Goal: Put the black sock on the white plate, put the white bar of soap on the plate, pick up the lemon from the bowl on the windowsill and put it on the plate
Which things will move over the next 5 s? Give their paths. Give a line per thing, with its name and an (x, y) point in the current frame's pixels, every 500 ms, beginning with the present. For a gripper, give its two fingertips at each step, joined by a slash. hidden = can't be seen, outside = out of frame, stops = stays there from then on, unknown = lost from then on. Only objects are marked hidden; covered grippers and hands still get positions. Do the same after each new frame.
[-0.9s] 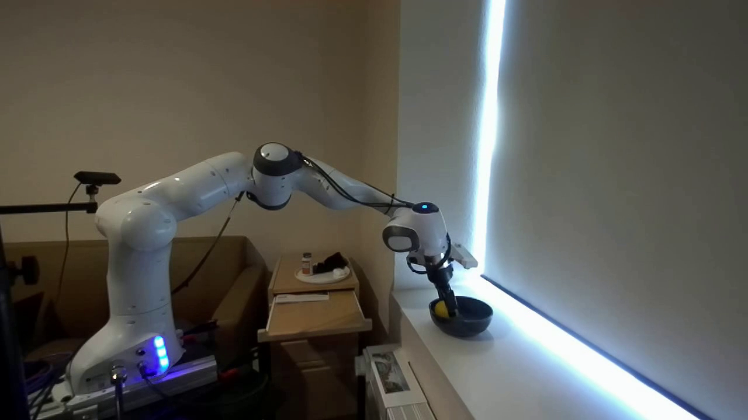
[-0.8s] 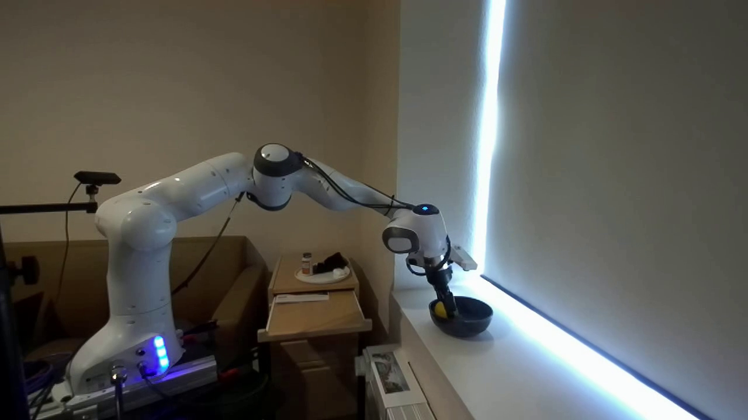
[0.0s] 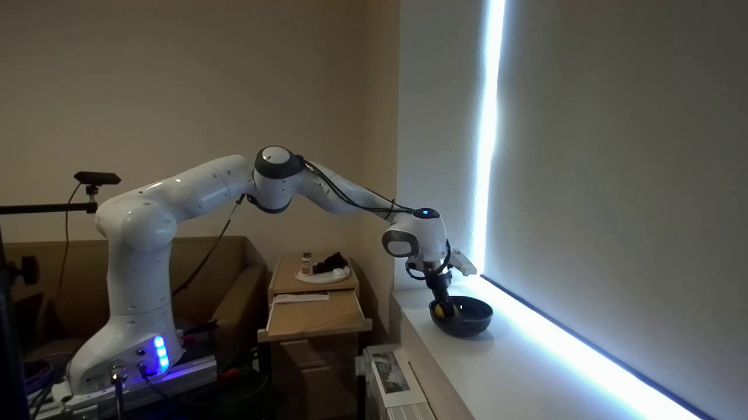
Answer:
yellow lemon: (444, 310) (451, 299) (438, 272) (409, 271) (389, 261) (359, 244) (330, 228) (298, 231) (303, 239) (305, 248) (309, 253)
gripper: (441, 310)/(449, 323) (449, 298)/(461, 309) (431, 273)/(451, 283) (401, 273)/(422, 283) (378, 263)/(399, 269) (335, 236)/(354, 238) (320, 232)/(339, 233) (291, 235)/(308, 234) (295, 243)/(312, 241) (298, 252)/(313, 249) (301, 258)/(317, 256)

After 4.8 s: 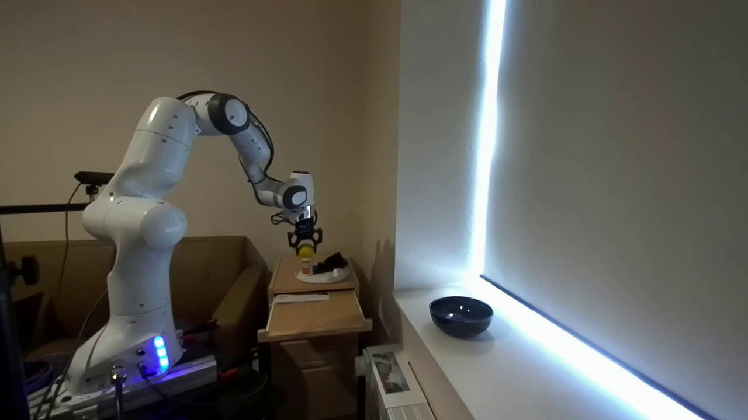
yellow lemon: (306, 251) (313, 255) (315, 262) (320, 267) (327, 269) (327, 270) (322, 272) stops
gripper: (299, 255)/(315, 252) (307, 259)/(322, 258) (307, 263)/(322, 263) (315, 268)/(329, 269) (321, 271)/(335, 273) (321, 272)/(335, 273) (315, 273)/(329, 276) (315, 272)/(333, 274) (324, 249)/(341, 253) (321, 208)/(338, 214) unknown

